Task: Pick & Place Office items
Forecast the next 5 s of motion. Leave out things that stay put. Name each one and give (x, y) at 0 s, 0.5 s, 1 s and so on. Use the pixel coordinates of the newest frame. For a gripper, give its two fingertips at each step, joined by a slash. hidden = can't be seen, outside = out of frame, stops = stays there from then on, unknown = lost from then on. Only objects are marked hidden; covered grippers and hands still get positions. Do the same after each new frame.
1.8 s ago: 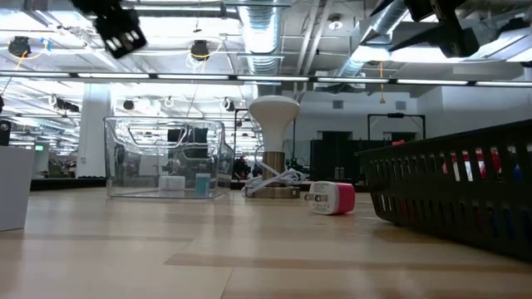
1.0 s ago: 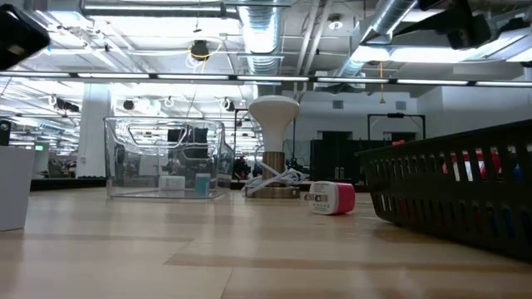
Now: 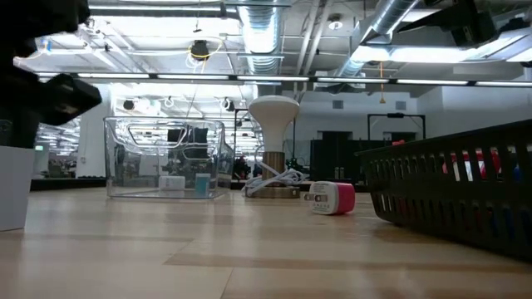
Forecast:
large white charger: (10, 188) (82, 63) (173, 81) (180, 113) (188, 145) (194, 170) (192, 179) stops
robot's left gripper: (23, 193)/outside (86, 79)/(73, 70) (170, 74)/(171, 69) (184, 121)/(188, 119) (186, 155)/(190, 154) (192, 167)/(196, 167) (189, 159)/(200, 158) (187, 62)/(190, 44) outside stops
robot's right gripper: outside/(398, 30) outside/(398, 30) (377, 1)/(393, 35) (373, 3)/(389, 36) (373, 3)/(388, 36) (373, 2)/(388, 35) (373, 2)/(388, 36) (398, 64)/(425, 88) (428, 127)/(469, 135) (410, 161)/(447, 162) (414, 180)/(453, 183)

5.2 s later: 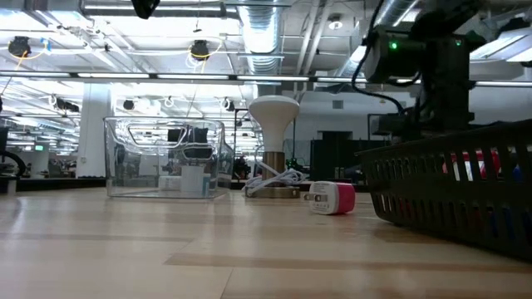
robot's right gripper: (421, 190)/(461, 193) (430, 203)/(451, 206) (355, 71)/(367, 91) outside outside outside outside outside outside outside outside

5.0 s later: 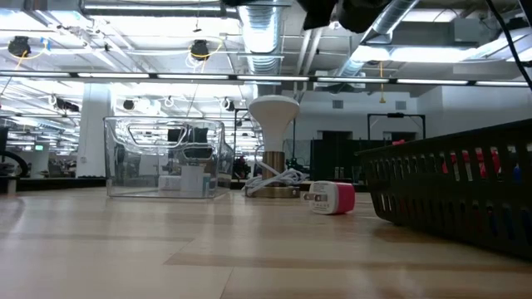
teal charger: hidden (136, 7) (134, 56) (151, 111) (161, 137) (165, 152) (165, 163) (167, 178) (166, 184) stops
robot's left gripper: outside outside (141, 55)/(139, 46) (163, 108)/(162, 105) (169, 146)/(167, 146) (172, 150)/(170, 150) (171, 162)/(170, 163) (176, 158)/(174, 159) (182, 95)/(183, 89) (181, 72)/(183, 62) (181, 73)/(183, 63)
robot's right gripper: outside outside outside/(341, 31) outside/(416, 34) outside/(396, 35) (355, 70)/(368, 95) (339, 112)/(356, 127) (338, 130)/(355, 143) (334, 159)/(356, 173) (328, 194)/(350, 200) (337, 195)/(345, 198)

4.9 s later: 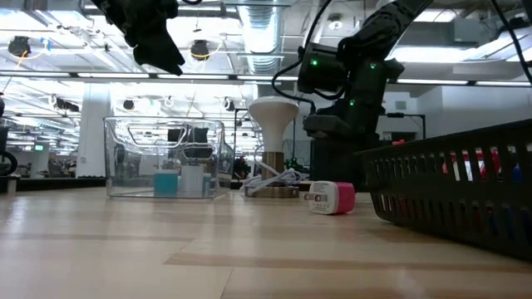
small white charger: hidden (335, 97) (279, 87) (209, 74) (195, 109) (195, 155) (194, 183) stops
robot's left gripper: (181, 73)/(183, 63) (181, 70)/(183, 61) (134, 60)/(128, 44) (85, 37)/(79, 22) (84, 47)/(78, 35) (84, 46)/(79, 35) (85, 46)/(80, 35) (89, 46)/(84, 35) (105, 37)/(101, 24) (119, 47)/(116, 31) (115, 1)/outside
robot's right gripper: (333, 195)/(347, 199) (334, 131)/(343, 140) (274, 31)/(278, 51) (191, 54)/(200, 67) (183, 108)/(194, 115) (186, 115)/(197, 120) (187, 102)/(208, 108) (229, 25)/(246, 36) (313, 53)/(313, 53) (314, 97)/(314, 97) (340, 130)/(340, 130)

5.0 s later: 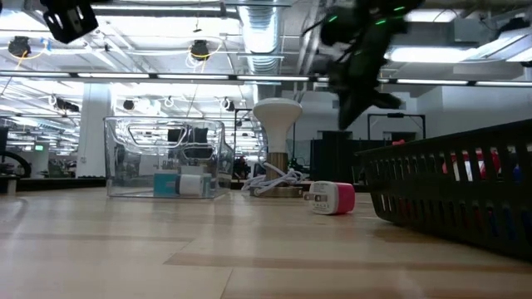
pink and white charger: (332, 198) (332, 198) (332, 198) (332, 198) (332, 198) (332, 198) (332, 198) (332, 198) (332, 198) (332, 178) (239, 130)
robot's left gripper: (115, 1)/outside outside outside outside outside (241, 87)/(227, 57) (311, 162)/(325, 158) (321, 176)/(340, 172) (326, 198)/(348, 196) (328, 205)/(339, 202) (270, 125)/(275, 120)
robot's right gripper: (340, 130)/(340, 130) (363, 100)/(363, 100) (369, 141)/(369, 141) (362, 154)/(362, 154) (347, 103)/(347, 103) (368, 64)/(368, 64) (378, 51)/(378, 51) (388, 46)/(388, 46) (388, 46)/(388, 46) (388, 46)/(388, 46) (381, 46)/(381, 46)

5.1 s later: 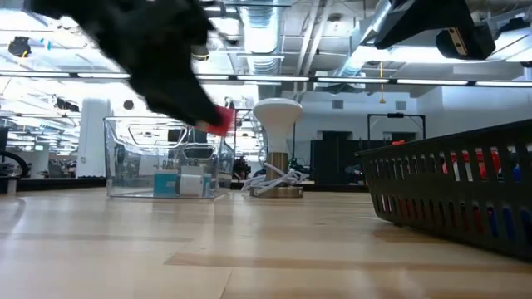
pink and white charger: (215, 120) (169, 76) (180, 121) (193, 162) (202, 185) stops
robot's left gripper: (232, 130)/(236, 125) (167, 79)/(172, 71) (180, 133)/(183, 130) (195, 153)/(198, 149) (208, 112)/(211, 96) (160, 75)/(153, 57) (132, 62)/(128, 56) (137, 74)/(135, 71) (140, 81)/(138, 79) (145, 85)/(144, 82) (146, 85)/(145, 83)
robot's right gripper: (379, 46)/(379, 46) (373, 44)/(373, 44) (371, 50)/(371, 50) (374, 57)/(374, 57) (380, 61)/(380, 61) (382, 63)/(382, 63) (390, 61)/(390, 61) (394, 62)/(394, 62) (387, 61)/(387, 61) outside outside

